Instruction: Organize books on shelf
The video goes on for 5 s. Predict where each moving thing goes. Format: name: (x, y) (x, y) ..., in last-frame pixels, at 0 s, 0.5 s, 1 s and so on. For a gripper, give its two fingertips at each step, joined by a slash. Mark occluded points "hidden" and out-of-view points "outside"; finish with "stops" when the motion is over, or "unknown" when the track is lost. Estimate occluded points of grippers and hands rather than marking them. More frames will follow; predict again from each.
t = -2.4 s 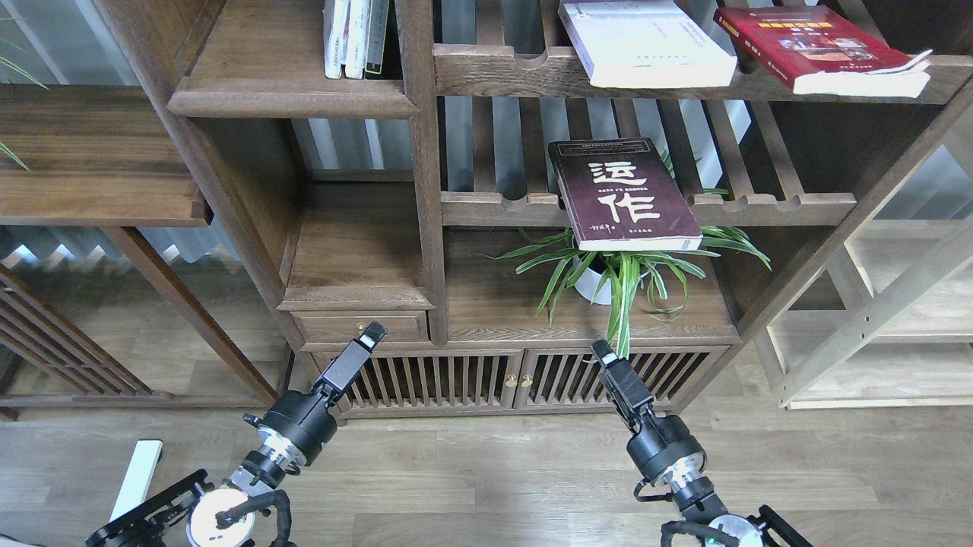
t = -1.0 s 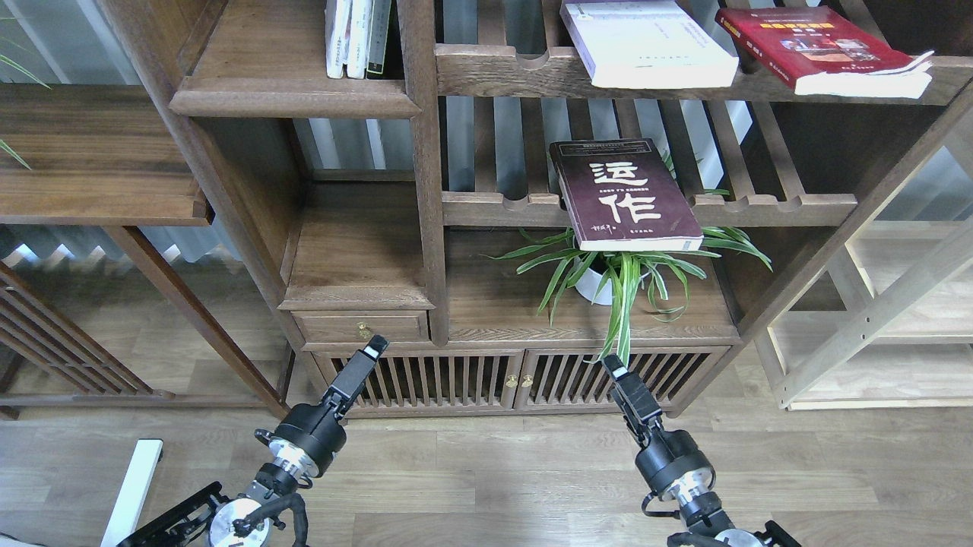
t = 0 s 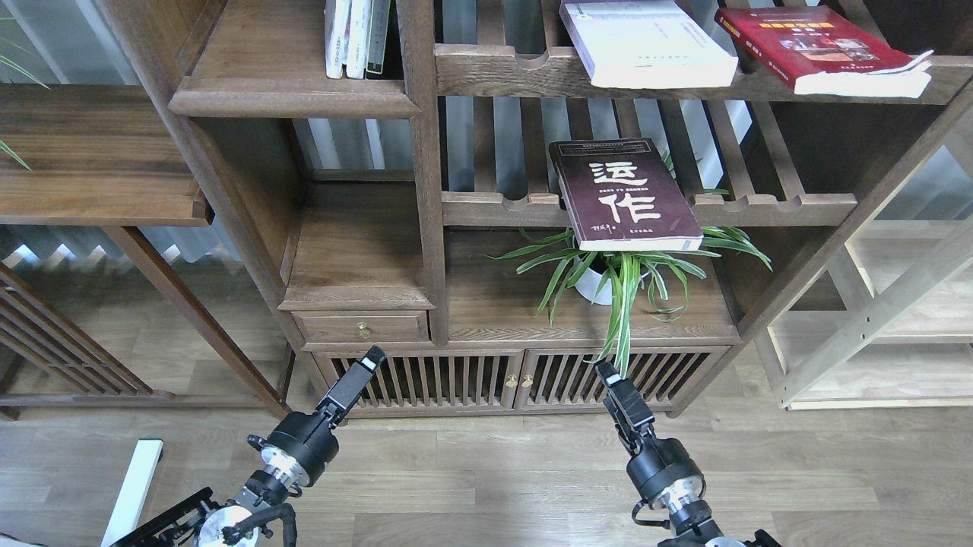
robot's left gripper: (353, 347)/(401, 388) (359, 349)/(405, 390) (359, 339)/(405, 380) (357, 342)/(404, 384) (356, 344)/(403, 385) (354, 345)/(400, 386) (352, 343)/(399, 384) (337, 343)/(383, 384) (326, 345)/(373, 386) (317, 350)/(364, 391) (313, 365)/(360, 405)
robot's right gripper: (635, 371)/(582, 397) (632, 367)/(579, 394) (634, 348)/(580, 373) (634, 345)/(580, 370) (635, 337)/(580, 362) (636, 312)/(581, 336) (635, 271)/(580, 296) (638, 243)/(583, 268) (648, 223)/(591, 246) (655, 220)/(597, 240) (663, 223)/(605, 240)

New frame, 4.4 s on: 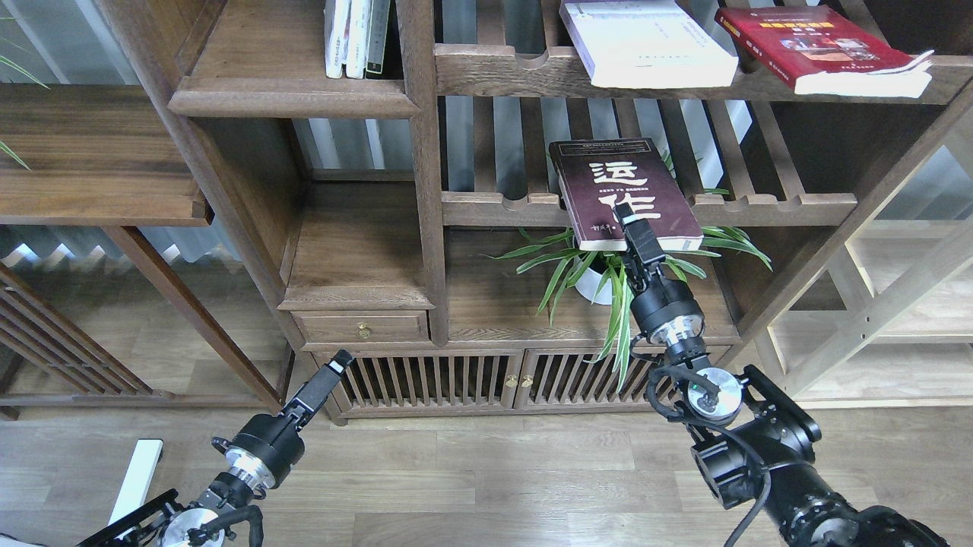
maroon book with white characters: (625, 193) (625, 193) (625, 193) (625, 193) (625, 193) (624, 194) (620, 196) (603, 202) (591, 211) (572, 231) (526, 263)
robot's left gripper: (319, 350)/(365, 391) (313, 363)/(360, 403) (304, 366)/(351, 405) (303, 366)/(350, 406) (299, 372)/(346, 411) (301, 375)/(347, 415) (301, 378)/(347, 417) (300, 378)/(347, 418) (301, 377)/(347, 416) (321, 328)/(368, 368) (347, 306)/(395, 347)
robot's right gripper: (653, 218)/(595, 239) (664, 224)/(606, 241) (653, 219)/(605, 234) (646, 227)/(614, 238) (638, 227)/(618, 233) (628, 231)/(617, 235) (622, 238)/(616, 240) (607, 238)/(605, 239) (587, 249)/(584, 250) (574, 276)/(571, 278) (530, 312)/(528, 314)

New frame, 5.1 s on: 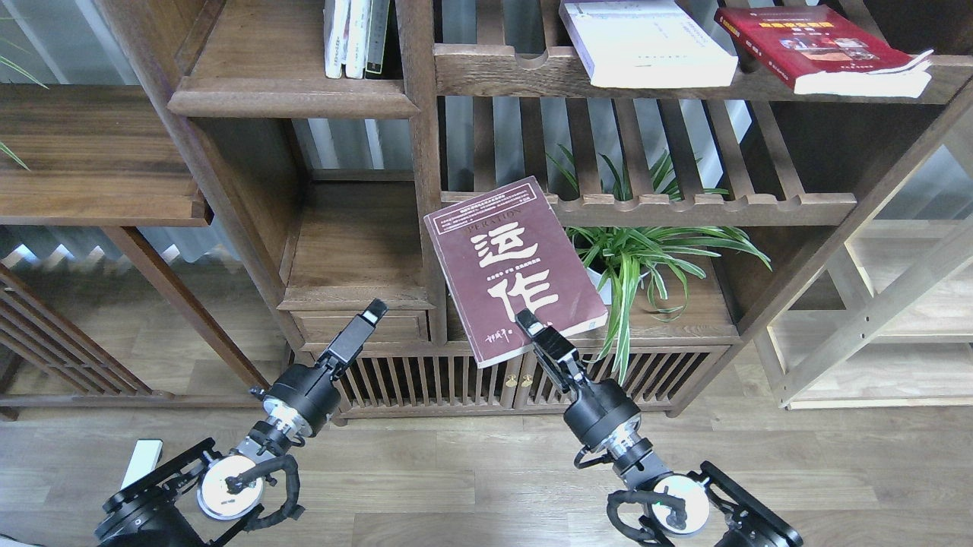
maroon book with white characters: (514, 270) (477, 302) (458, 318) (452, 331) (456, 351) (455, 352) (453, 356) (446, 361) (440, 363) (435, 362) (407, 362)
robot's left gripper: (356, 298)/(404, 339) (375, 302)/(426, 342) (389, 334)/(439, 372) (402, 330)/(454, 365) (407, 332)/(451, 362) (419, 339)/(445, 357) (429, 353)/(431, 355) (418, 364)/(421, 366) (418, 371)/(420, 373) (418, 368)/(420, 369) (397, 364)/(399, 366)
robot's right gripper: (524, 317)/(522, 318) (491, 342)/(489, 344) (473, 359)/(471, 361) (468, 371)/(466, 373) (463, 393)/(461, 395) (464, 392)/(461, 395) (464, 392)/(462, 394) (477, 382)/(474, 385) (494, 373)/(486, 380) (512, 366)/(470, 412) (561, 351)/(514, 391)

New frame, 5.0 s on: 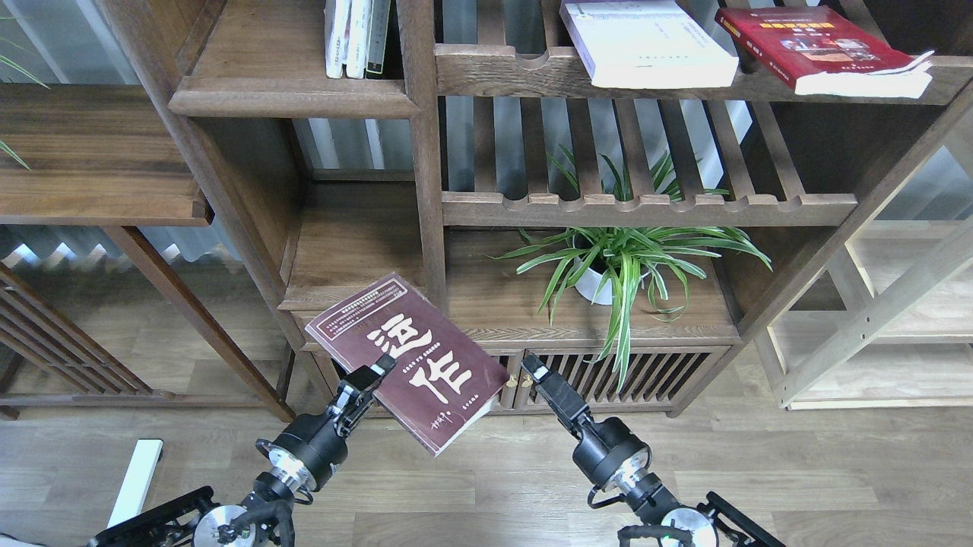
maroon book with white characters: (406, 362) (380, 337) (356, 320) (322, 309) (255, 256) (203, 160) (193, 128) (186, 113) (173, 71) (158, 36) (184, 15)
robot's left gripper: (397, 364)/(399, 365) (358, 345)/(360, 347) (340, 334)/(341, 336) (308, 315)/(310, 317) (245, 264)/(247, 266) (204, 186)/(207, 189) (204, 159)/(207, 161) (197, 143)/(200, 145) (179, 90)/(183, 92) (137, 40)/(140, 43) (149, 1)/(152, 4)
robot's right gripper: (562, 352)/(515, 391) (582, 353)/(532, 387) (601, 347)/(550, 378) (603, 347)/(552, 377) (600, 346)/(550, 377) (609, 343)/(558, 373) (620, 322)/(567, 351) (636, 309)/(583, 335) (637, 304)/(584, 330) (638, 306)/(585, 332) (647, 310)/(593, 335)

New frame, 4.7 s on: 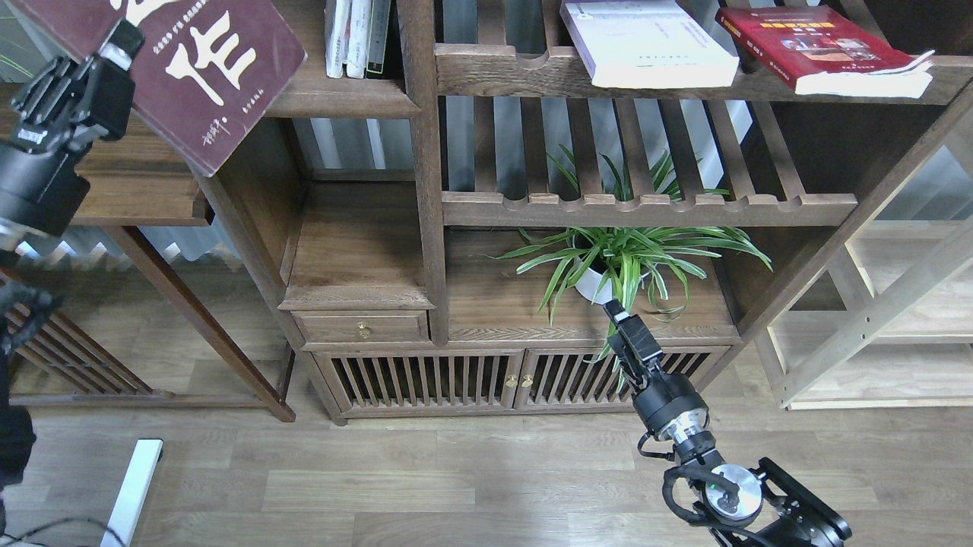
maroon book with white characters: (157, 20) (205, 12) (246, 6) (264, 6) (273, 5) (281, 8) (288, 12) (295, 16) (300, 18) stops
robot's left gripper: (139, 16)/(143, 19) outside outside outside outside outside outside outside outside outside outside
robot's right gripper: (640, 311)/(587, 336) (655, 315)/(601, 339) (656, 325)/(602, 350) (679, 339)/(625, 363) (686, 346)/(632, 370) (694, 362)/(640, 386) (693, 371)/(640, 394) (695, 379)/(641, 403) (696, 384)/(642, 408) stops

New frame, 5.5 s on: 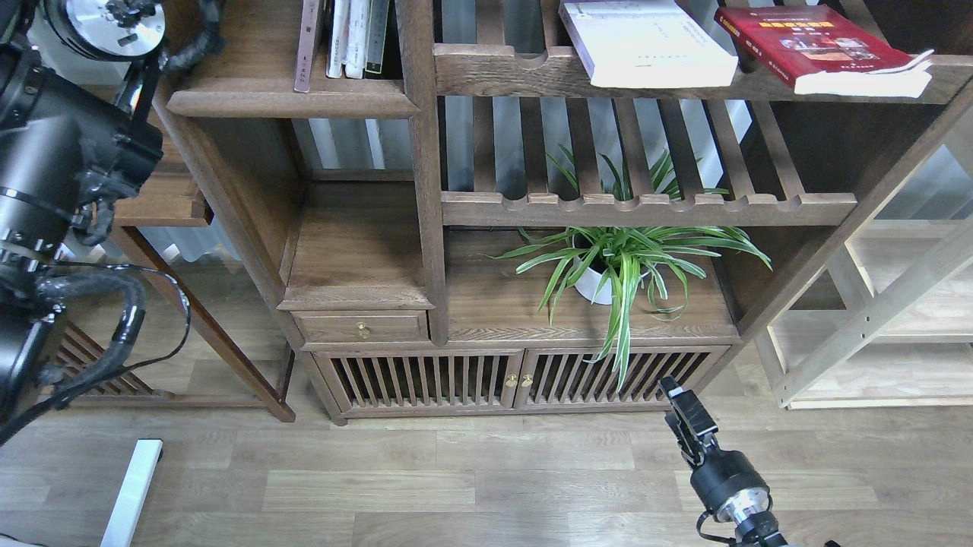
robot's left gripper: outside outside outside outside outside outside outside/(273, 23) (171, 86)/(261, 135) (155, 90)/(247, 135) (145, 85)/(239, 129) (135, 87)/(229, 129)
robot's right gripper: (698, 389)/(644, 413) (704, 369)/(650, 394) (698, 340)/(643, 365) (707, 345)/(651, 372) (745, 325)/(684, 348) (763, 266)/(698, 286) (792, 227)/(722, 245) (837, 210)/(759, 227) (884, 138)/(796, 160) (882, 113)/(792, 137) (869, 71)/(779, 97)

